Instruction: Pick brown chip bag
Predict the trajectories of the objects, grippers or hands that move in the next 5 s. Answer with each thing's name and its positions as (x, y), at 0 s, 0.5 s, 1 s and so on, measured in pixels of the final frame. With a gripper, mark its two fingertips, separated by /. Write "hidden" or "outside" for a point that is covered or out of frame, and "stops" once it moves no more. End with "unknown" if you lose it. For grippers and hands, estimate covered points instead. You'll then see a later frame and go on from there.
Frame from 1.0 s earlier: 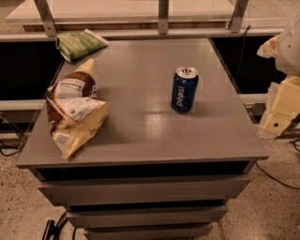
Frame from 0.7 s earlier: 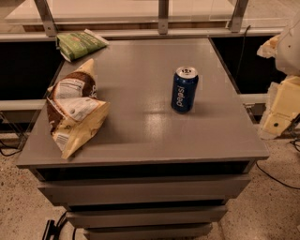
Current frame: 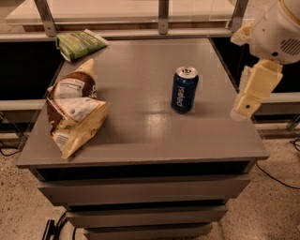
robot gripper with yellow fingers: (239, 117)/(232, 40) (190, 111)/(183, 37) (141, 104)/(133, 33) (120, 117)/(111, 44) (99, 130)/(90, 54) (97, 136)/(92, 61) (96, 142)/(95, 69) (96, 144)/(96, 73) (96, 145)/(96, 76) (95, 145)/(96, 77) (93, 142)/(94, 81)

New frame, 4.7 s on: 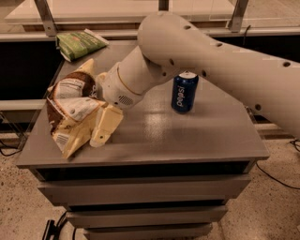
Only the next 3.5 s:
brown chip bag: (76, 107) (76, 107) (76, 106) (76, 104) (77, 99) (77, 93) (77, 85) (77, 78)
robot gripper with yellow fingers: (96, 145)/(97, 78) (92, 141)/(93, 83) (88, 131)/(90, 90) (86, 120)/(89, 96) (86, 111)/(88, 92) (85, 101)/(87, 85) (84, 91)/(86, 77) (83, 80)/(85, 69)

